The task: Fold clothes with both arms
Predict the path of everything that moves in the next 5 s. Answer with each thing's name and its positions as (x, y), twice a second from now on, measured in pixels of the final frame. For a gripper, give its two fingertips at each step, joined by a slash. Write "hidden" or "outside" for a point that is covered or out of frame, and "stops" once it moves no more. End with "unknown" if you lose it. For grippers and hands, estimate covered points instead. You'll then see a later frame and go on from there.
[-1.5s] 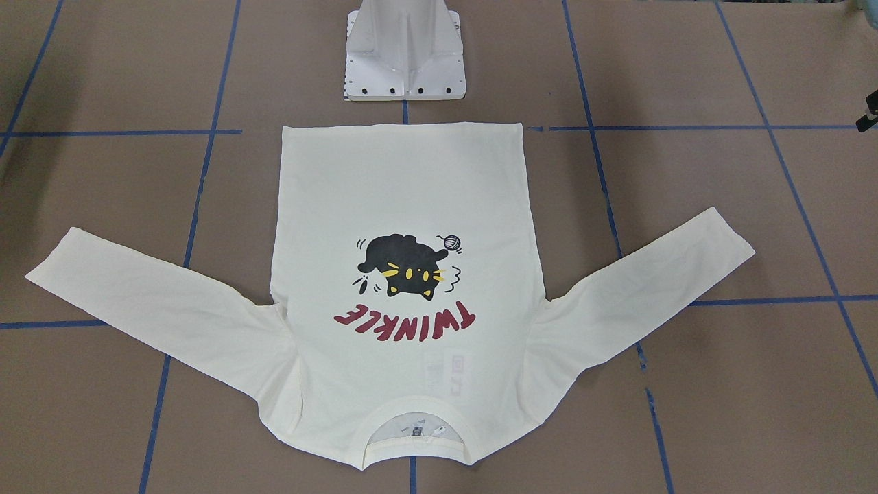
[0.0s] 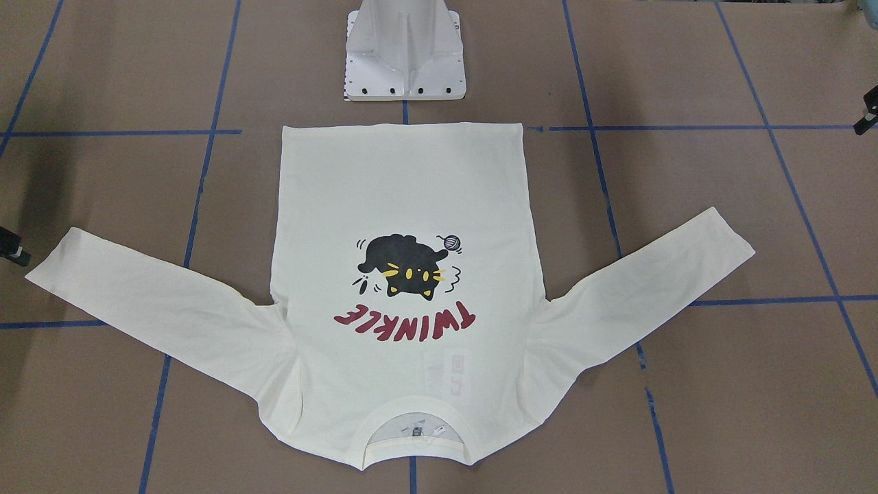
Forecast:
cream long-sleeve shirt: (403, 301) (403, 301) (403, 301) (410, 300) (422, 300) (434, 299) stops
robot's left gripper: outside/(858, 134) outside/(858, 133) outside/(858, 133) outside/(858, 134) outside/(858, 135) outside/(858, 136) outside/(858, 136) outside/(858, 136) outside/(843, 149) (841, 204)/(797, 195) (795, 229)/(759, 225)
robot's right gripper: (42, 268)/(0, 273) (47, 276)/(11, 279) (34, 279)/(31, 280) (51, 273)/(50, 273) (190, 268)/(189, 268) (409, 262)/(408, 262) (517, 258)/(517, 258) (542, 246)/(542, 246) (567, 241)/(548, 242) (500, 229)/(448, 226) (305, 244)/(255, 243)

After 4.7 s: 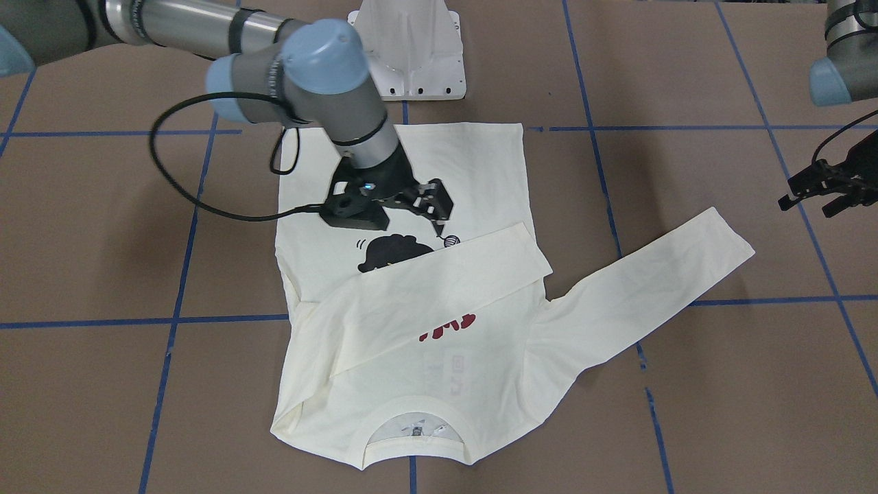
cream long-sleeve shirt: (439, 296) (439, 296) (439, 296) (439, 296) (439, 296) (437, 296) (431, 296) (425, 295) (419, 293) (413, 292) (407, 290)
robot's left gripper: (825, 214)/(783, 207) (784, 233)/(748, 231) (781, 258)/(748, 259) (758, 258)/(732, 258) (752, 256)/(733, 256) (738, 254)/(737, 254) (705, 224)/(705, 224) (583, 211)/(582, 211) (389, 220)/(389, 220) (276, 221)/(275, 221) (265, 234)/(250, 231)
robot's right gripper: (438, 234)/(388, 230) (254, 249)/(203, 249) (173, 248)/(120, 250) (167, 246)/(115, 248) (169, 246)/(116, 248) (169, 246)/(117, 247) (163, 247)/(111, 248) (133, 248)/(81, 248) (90, 232)/(39, 233) (77, 225)/(26, 226) (78, 223)/(28, 224)

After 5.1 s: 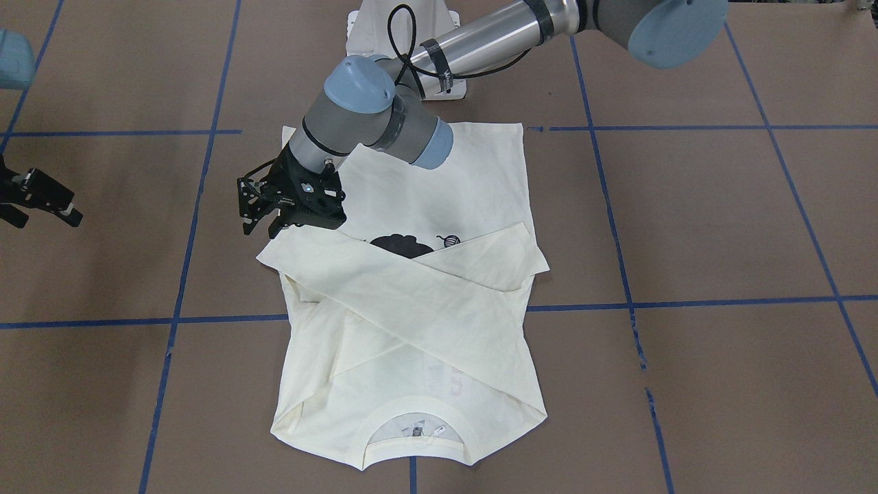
robot's left gripper: (268, 234)/(250, 231) (350, 210)/(316, 205) (438, 176)/(405, 167) (489, 169)/(456, 159) (496, 171)/(463, 161) (503, 172)/(469, 163) (507, 173)/(472, 164) (507, 173)/(473, 165) (508, 173)/(473, 164) (514, 173)/(480, 165) (532, 168)/(500, 165)
robot's right gripper: (81, 222)/(30, 223) (171, 202)/(126, 200) (271, 159)/(234, 154) (302, 133)/(271, 123) (295, 132)/(266, 118) (296, 131)/(268, 117) (300, 134)/(272, 119) (300, 137)/(274, 123) (291, 132)/(288, 130) stops

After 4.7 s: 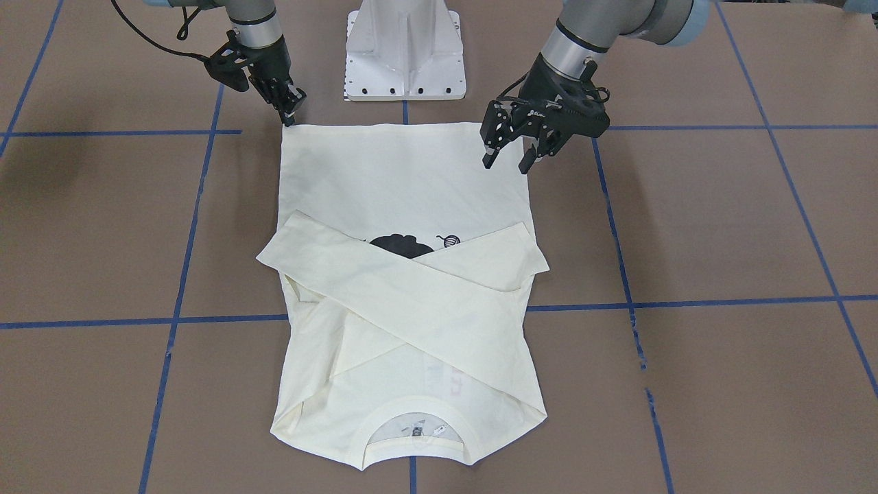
robot's left gripper: (519, 172)/(486, 166) (539, 166)/(508, 164) (551, 160)/(522, 160) (543, 134)/(516, 137) (532, 124)/(507, 129) (529, 130)/(505, 135) (529, 130)/(505, 135) (528, 130)/(508, 135) (527, 129)/(508, 134) (515, 126)/(515, 126) (512, 93)/(511, 93)
robot's right gripper: (289, 128)/(289, 127) (290, 124)/(290, 124) (292, 118)/(292, 117) (292, 116)/(292, 116) (292, 115)/(292, 115) (291, 115)/(291, 115) (291, 115)/(291, 115) (291, 115)/(291, 115) (291, 114)/(291, 114) (292, 114)/(291, 114) (287, 99)/(287, 98)

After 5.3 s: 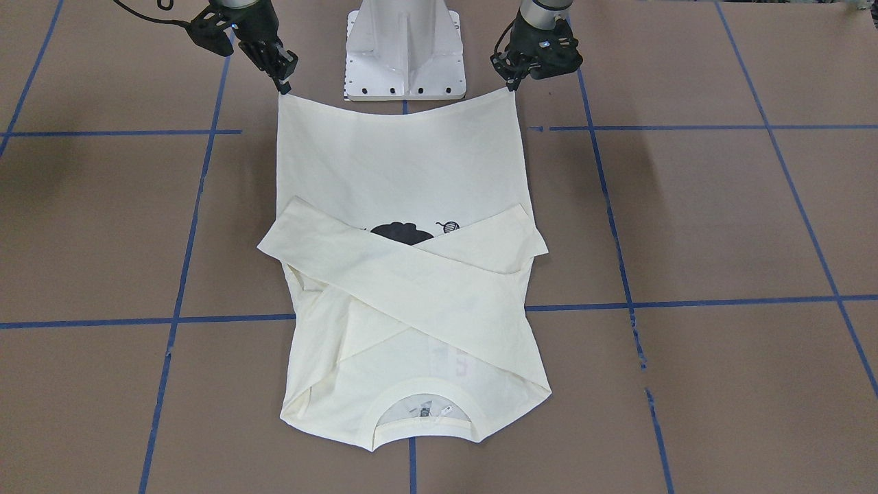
cream long-sleeve shirt: (407, 273) (401, 246) (405, 289) (405, 307) (406, 313) (407, 313) (407, 313) (407, 313) (407, 313) (392, 294) (361, 258)
robot's left gripper: (505, 67)/(505, 67) (503, 106)/(502, 106) (541, 223)/(540, 223) (563, 305)/(563, 305) (564, 336)/(563, 336) (570, 331)/(554, 335) (574, 305)/(553, 308) (574, 300)/(553, 303) stops
robot's right gripper: (281, 73)/(281, 73) (263, 107)/(263, 107) (253, 224)/(253, 224) (249, 335)/(249, 334) (258, 366)/(258, 366) (272, 361)/(255, 352) (271, 278)/(242, 264) (287, 253)/(259, 237) (284, 246)/(260, 232) (275, 239)/(274, 239) (265, 200)/(265, 200)

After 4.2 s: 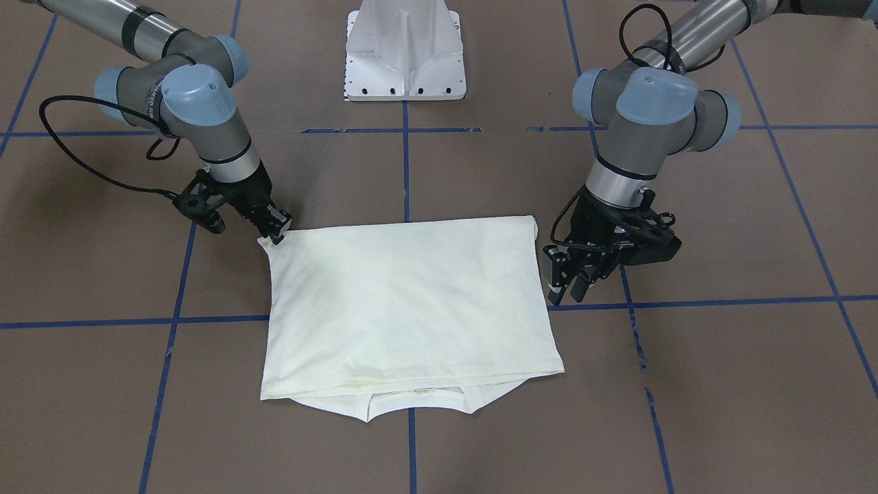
cream long-sleeve shirt: (407, 313) (376, 276) (345, 239) (318, 191) (305, 159) (307, 161) (309, 163) (310, 163) (310, 163) (316, 172) (340, 212)
robot's left gripper: (574, 300)/(553, 303) (577, 298)/(556, 301) (572, 291)/(551, 294) (555, 273)/(534, 273) (531, 227)/(506, 224) (492, 168)/(468, 166) (454, 131)/(428, 135) (446, 144)/(420, 150) (446, 156)/(422, 161) (446, 172)/(437, 174) (468, 213)/(466, 214)
robot's right gripper: (280, 244)/(267, 236) (275, 232)/(274, 232) (255, 145)/(254, 145) (257, 58)/(256, 58) (270, 19)/(258, 17) (270, 57)/(234, 47) (252, 149)/(217, 134) (244, 165)/(208, 151) (243, 170)/(206, 156) stops

